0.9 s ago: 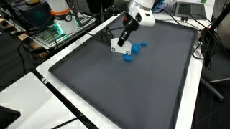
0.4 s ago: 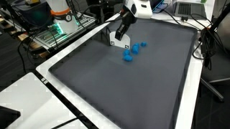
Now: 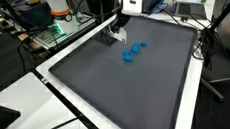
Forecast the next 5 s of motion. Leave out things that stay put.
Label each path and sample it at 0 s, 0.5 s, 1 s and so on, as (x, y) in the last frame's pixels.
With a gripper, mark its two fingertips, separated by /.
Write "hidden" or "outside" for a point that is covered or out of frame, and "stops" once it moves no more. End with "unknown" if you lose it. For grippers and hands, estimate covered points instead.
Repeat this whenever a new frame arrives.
white scraper with markers: (118, 35) (115, 31) (114, 29) (112, 31) (112, 33) (111, 35) (111, 37) stops
gripper: (116, 34)/(117, 33) (113, 29)/(115, 28) (112, 25)/(113, 25) (112, 26)/(113, 27) (111, 30)/(113, 30) (112, 32)/(113, 32) (111, 34)/(112, 34) stops

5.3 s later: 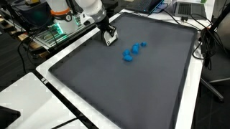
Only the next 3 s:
gripper: (109, 35)/(113, 36) (106, 32)/(115, 35) (105, 30)/(117, 32) (104, 28)/(116, 29) (105, 25)/(120, 23) (111, 17)/(128, 13) (124, 16)/(138, 10)

